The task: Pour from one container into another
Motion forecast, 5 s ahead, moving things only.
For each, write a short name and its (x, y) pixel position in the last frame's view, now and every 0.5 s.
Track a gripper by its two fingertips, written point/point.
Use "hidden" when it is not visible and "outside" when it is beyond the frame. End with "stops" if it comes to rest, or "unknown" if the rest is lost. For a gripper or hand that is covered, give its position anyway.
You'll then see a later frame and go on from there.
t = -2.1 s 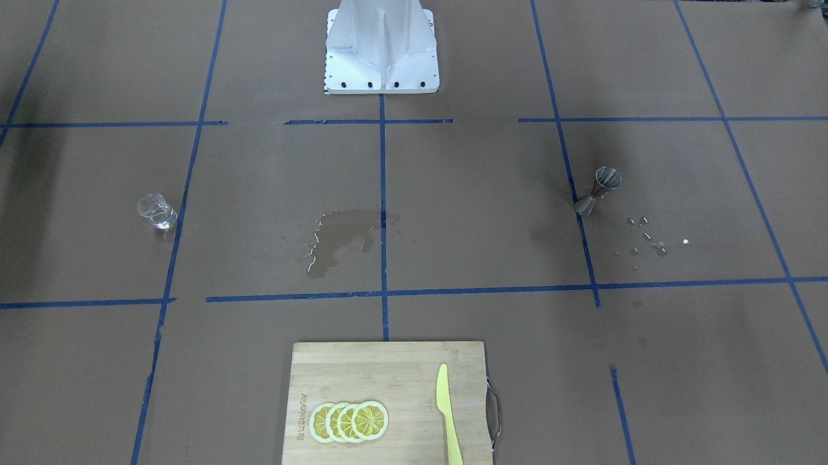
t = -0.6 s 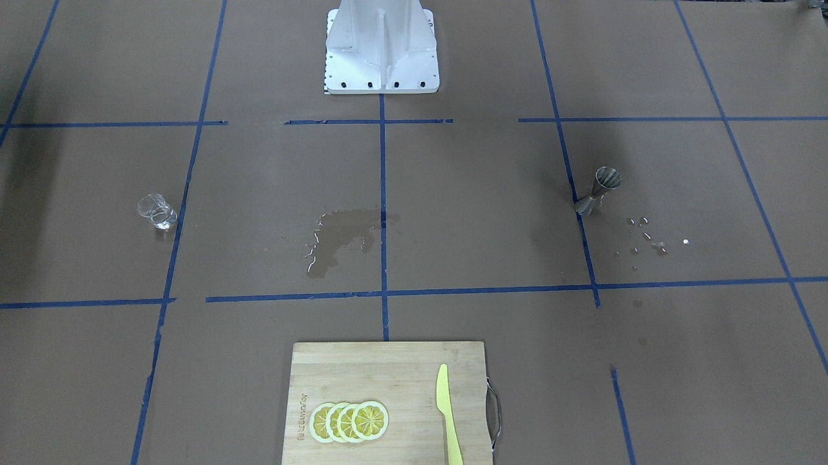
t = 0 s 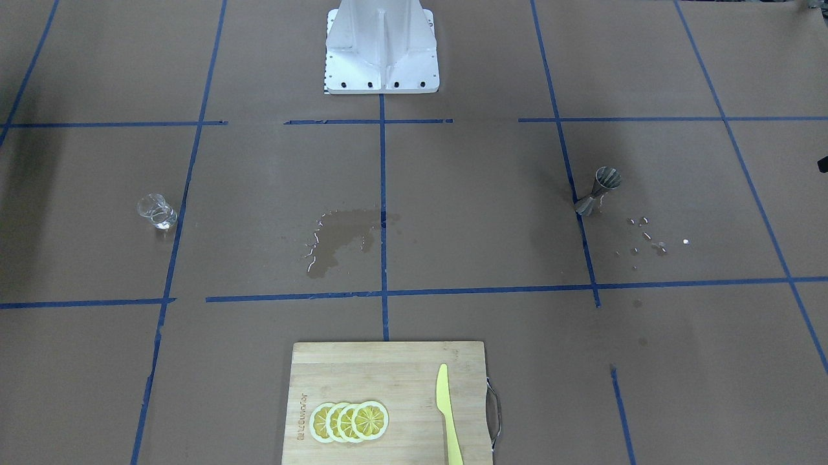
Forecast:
robot's left gripper: outside/(821, 168) outside/(783, 171) (747, 220)/(699, 196) (691, 202)/(647, 179) (649, 186)/(606, 170) (651, 173)/(605, 163) (635, 167)/(590, 160) (627, 172)/(585, 169) (619, 186)/(578, 184) (614, 190)/(579, 188) (616, 195)/(580, 194)

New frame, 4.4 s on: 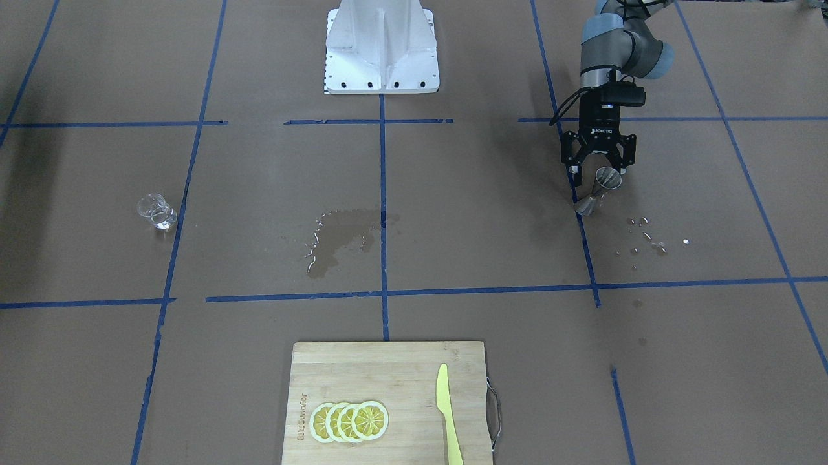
steel jigger: (598, 191) (598, 191) (598, 191) (598, 191) (600, 191) (600, 192) (588, 191) (553, 188) (518, 185) (503, 186) (493, 187)
robot's left gripper: (615, 188)/(578, 187) (616, 194)/(580, 193) (617, 199)/(583, 199) (614, 203)/(582, 202) (608, 206)/(587, 205) (603, 207)/(593, 207) (600, 205)/(590, 205) (562, 203)/(552, 202) (521, 202)/(511, 200) (490, 206)/(479, 204) (486, 207)/(476, 205)
robot's right gripper: outside outside outside outside outside outside outside outside outside (57, 184)/(10, 200) (167, 182)/(123, 195)

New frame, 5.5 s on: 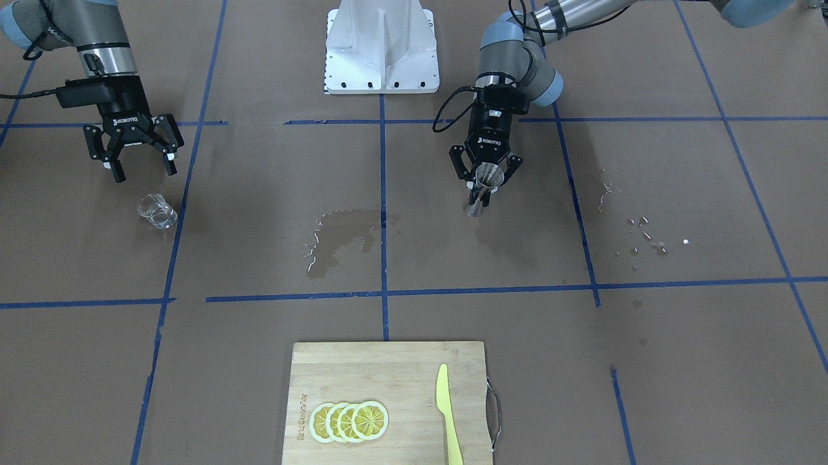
robot's right gripper: (171, 177)/(123, 184) (175, 184)/(128, 186) (183, 202)/(137, 202) (189, 210)/(144, 210) (186, 214)/(144, 213) (184, 215)/(142, 214) (183, 216)/(142, 215) (180, 217)/(141, 217) (180, 218)/(140, 218) stops

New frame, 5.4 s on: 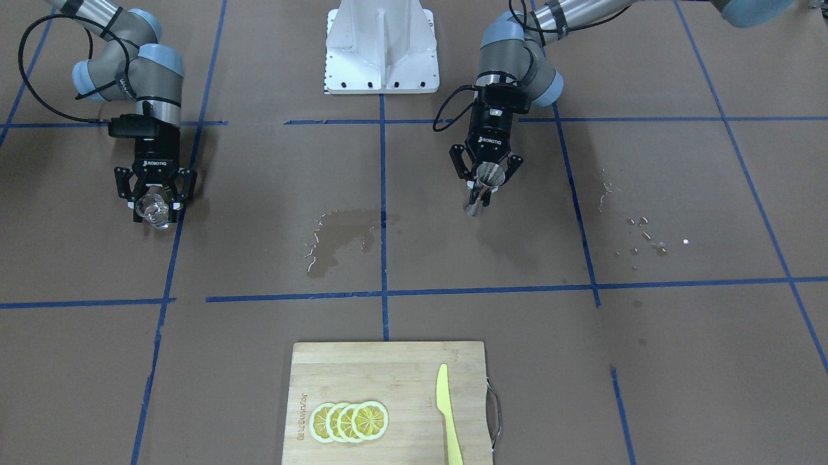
steel jigger: (483, 189) (478, 186) (473, 184) (451, 182) (422, 181) (392, 180) (379, 177) (376, 175) (374, 177) stops
small clear glass cup: (154, 211) (164, 202) (173, 193) (208, 182) (253, 170) (297, 157) (324, 149) (333, 143) (334, 138) (335, 132) (338, 127)
robot's left gripper: (485, 206)/(474, 204) (484, 205)/(473, 204) (479, 204)/(468, 202) (453, 196)/(442, 194) (423, 195)/(412, 191) (391, 201)/(382, 198) (378, 194)/(368, 189) (378, 195)/(368, 191) (376, 196)/(366, 191) stops
robot's right gripper: (171, 225)/(139, 225) (170, 226)/(144, 225) (187, 213)/(160, 215) (238, 194)/(208, 199) (281, 185)/(250, 189) (318, 172)/(288, 176) (342, 165)/(312, 170) (351, 159)/(321, 162) (350, 154)/(321, 156) (348, 149)/(320, 150) (350, 143)/(322, 144)

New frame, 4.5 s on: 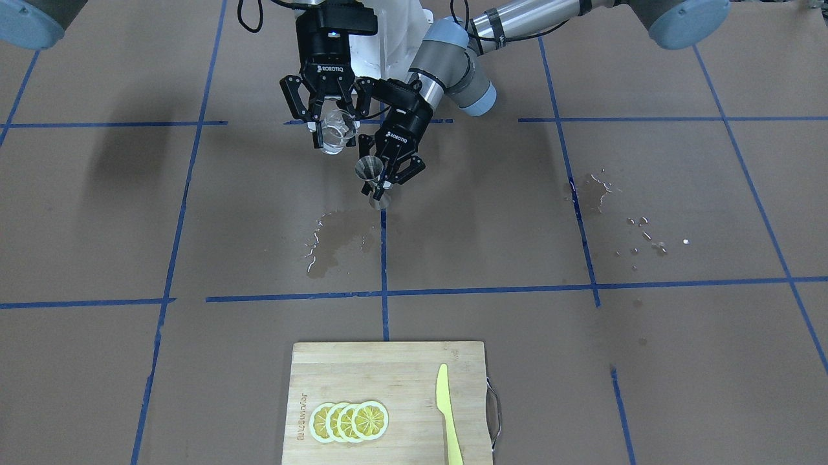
robot's right gripper: (348, 148)/(320, 150) (350, 143)/(323, 144) (351, 142)/(325, 143) (348, 143)/(323, 143) (344, 146)/(321, 145) (340, 147)/(319, 147) (337, 147)/(319, 146) (333, 148)/(318, 147) (328, 148)/(315, 147) stops

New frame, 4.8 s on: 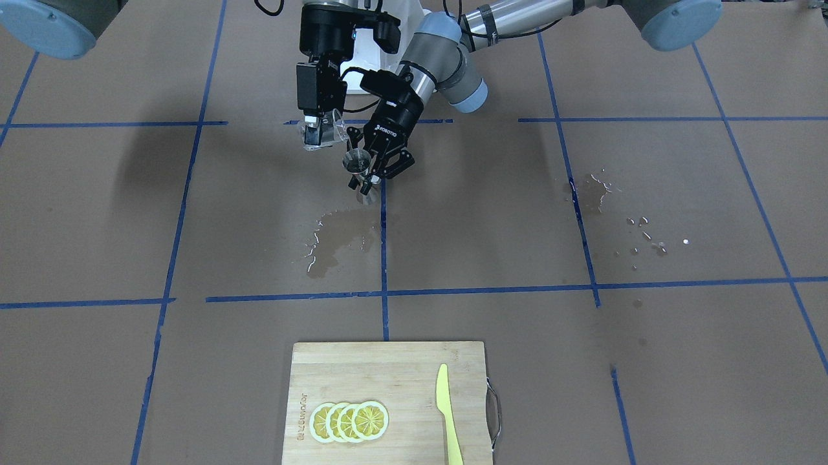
steel jigger: (361, 174) (359, 172) (369, 168) (403, 161) (472, 160) (562, 165) (608, 176) (615, 180) (611, 182) (605, 180) (603, 178)
small clear glass cup: (325, 130) (328, 130) (322, 130) (295, 133) (254, 147) (204, 167) (195, 173) stops
robot's left gripper: (362, 194)/(352, 189) (361, 192)/(351, 187) (360, 189)/(350, 184) (391, 183)/(381, 178) (472, 178)/(461, 174) (563, 184)/(552, 181) (613, 196)/(603, 193) (616, 198)/(606, 196) (610, 198)/(600, 196) (604, 196)/(594, 194) (601, 195)/(592, 193)
robot's right gripper: (323, 148)/(311, 147) (326, 148)/(313, 147) (329, 150)/(308, 149) (310, 151)/(278, 150) (269, 164)/(237, 165) (218, 184)/(188, 186) (210, 191)/(181, 194) stops

